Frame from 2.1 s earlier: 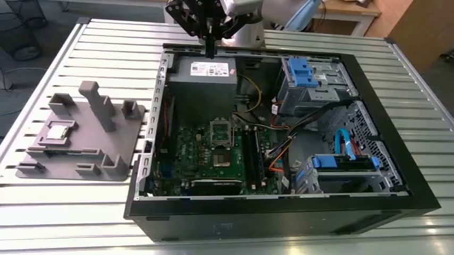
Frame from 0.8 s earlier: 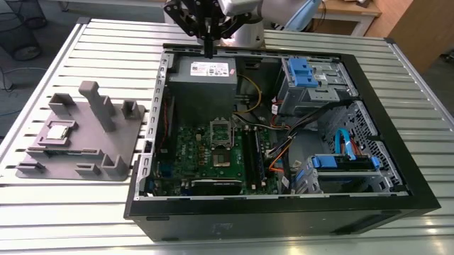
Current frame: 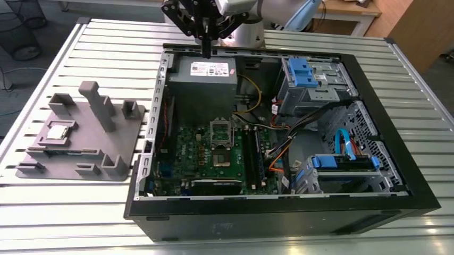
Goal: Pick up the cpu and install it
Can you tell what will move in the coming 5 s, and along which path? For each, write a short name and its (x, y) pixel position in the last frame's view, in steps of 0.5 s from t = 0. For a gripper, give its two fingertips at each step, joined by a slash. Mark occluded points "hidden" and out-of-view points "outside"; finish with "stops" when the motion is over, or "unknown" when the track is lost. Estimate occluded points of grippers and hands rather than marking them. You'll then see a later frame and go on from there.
gripper: (208, 59)/(207, 59) (206, 59)/(206, 59) (203, 59)/(203, 59) (199, 59)/(198, 59) (194, 59)/(193, 59) (189, 59)/(188, 59) (183, 59)/(183, 59) (178, 59)/(178, 59) (174, 59)/(174, 59) stops

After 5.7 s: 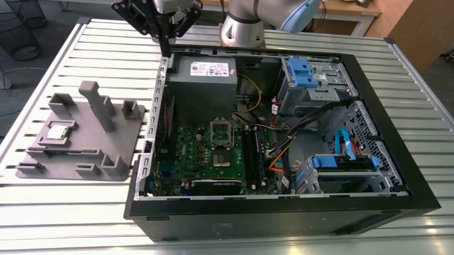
gripper: (169, 59)/(168, 59) (168, 59)/(168, 59) (167, 59)/(167, 59) (165, 59)/(165, 59) (164, 59)/(163, 59) (163, 59)/(163, 59) (163, 59)/(163, 59) (160, 58)/(160, 58) (156, 58)/(156, 58) (151, 58)/(151, 58) (146, 58)/(145, 58)

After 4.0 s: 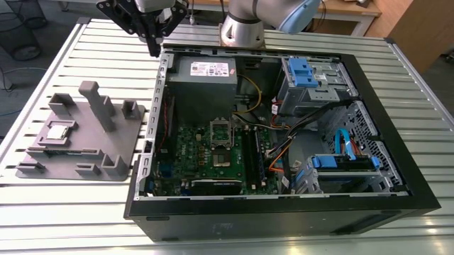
gripper: (156, 58)/(156, 58) (151, 58)/(151, 58) (146, 58)/(145, 58) (140, 58)/(140, 58) (134, 58)/(134, 58) (132, 58)/(131, 58) (131, 58)/(131, 58) (131, 58)/(131, 58) (129, 58)/(129, 58) (123, 58)/(123, 58) (118, 58)/(117, 58)

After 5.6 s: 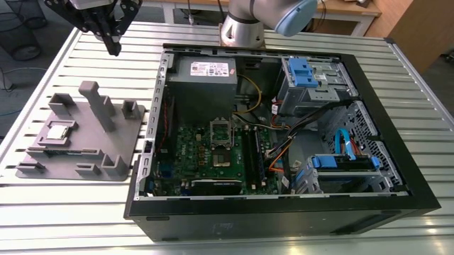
gripper: (117, 58)/(116, 58) (116, 58)/(115, 58) (114, 58)/(114, 58) (114, 58)/(113, 58) (114, 58)/(113, 58) (113, 58)/(112, 58) (109, 58)/(108, 58) (103, 58)/(103, 58) (97, 58)/(97, 58) (92, 59)/(91, 59) (85, 59)/(85, 59)

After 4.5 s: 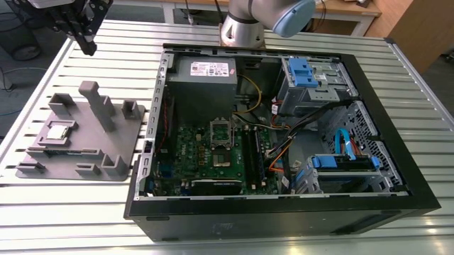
gripper: (92, 59)/(91, 59) (85, 59)/(85, 59) (79, 59)/(78, 59) (72, 59)/(72, 59) (66, 59)/(66, 59) (60, 60)/(60, 60) (57, 60)/(56, 60) (56, 60)/(56, 60) (53, 60)/(52, 60) stops

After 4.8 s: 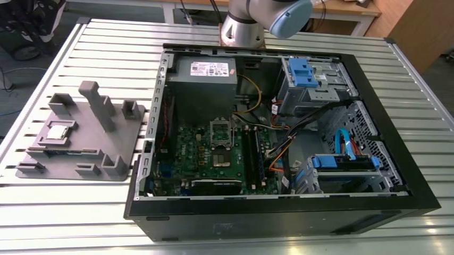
gripper: (52, 60)/(51, 60) (49, 61)/(48, 61) (46, 62)/(45, 62) (43, 64)/(42, 64) (41, 67)/(40, 67) (40, 71)/(40, 71) (39, 76)/(39, 76) (39, 80)/(38, 80) (38, 84)/(37, 84) (38, 91)/(38, 91) (39, 95)/(38, 95)

